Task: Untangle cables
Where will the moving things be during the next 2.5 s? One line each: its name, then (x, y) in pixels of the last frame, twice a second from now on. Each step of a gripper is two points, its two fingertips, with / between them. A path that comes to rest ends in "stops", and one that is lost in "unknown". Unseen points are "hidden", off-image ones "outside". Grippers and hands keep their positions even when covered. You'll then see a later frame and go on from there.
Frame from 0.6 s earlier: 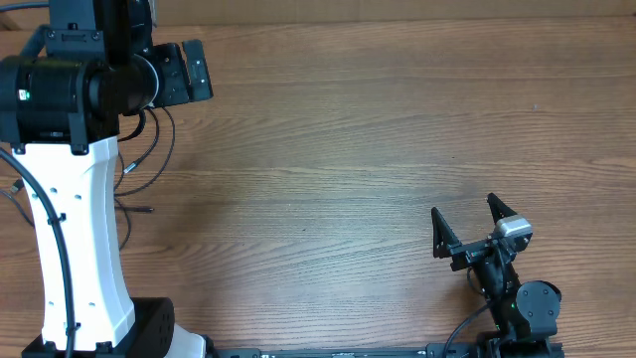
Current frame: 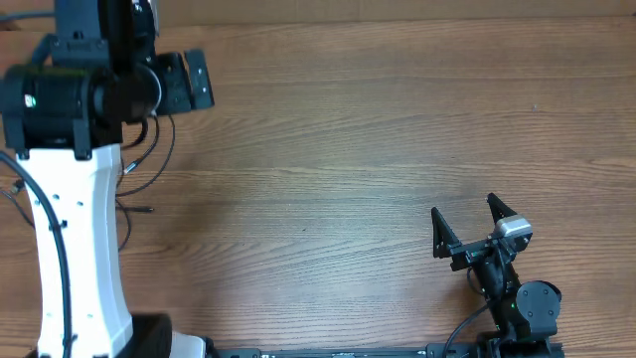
robot's left gripper: (141, 97)/(205, 84) (149, 151)/(215, 159) (168, 186)/(228, 194) (183, 207)/(237, 214) stops

